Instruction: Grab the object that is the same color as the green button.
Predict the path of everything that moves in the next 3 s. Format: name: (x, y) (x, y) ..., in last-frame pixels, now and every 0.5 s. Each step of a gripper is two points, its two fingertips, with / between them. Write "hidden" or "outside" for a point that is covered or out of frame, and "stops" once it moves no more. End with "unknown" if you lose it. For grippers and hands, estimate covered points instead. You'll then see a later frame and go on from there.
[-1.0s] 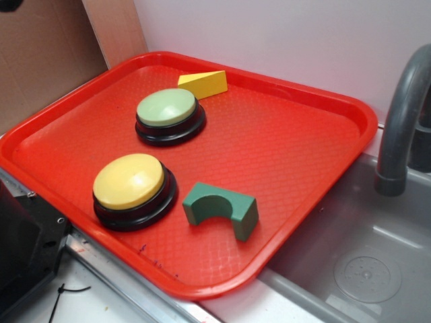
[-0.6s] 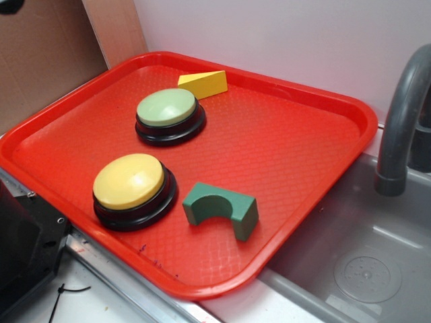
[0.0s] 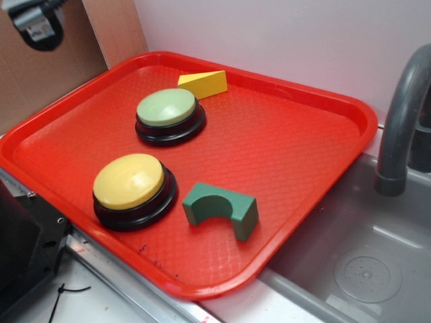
green arch block: (221, 210) (221, 210) (221, 210) (221, 210) (228, 204) (211, 149) (200, 116)
robot's right gripper: outside/(61, 28) (164, 39)/(131, 81) (232, 120)/(196, 160) (255, 179)/(218, 220) (265, 195)/(237, 233) (235, 176)/(226, 196) (191, 90)/(199, 103)

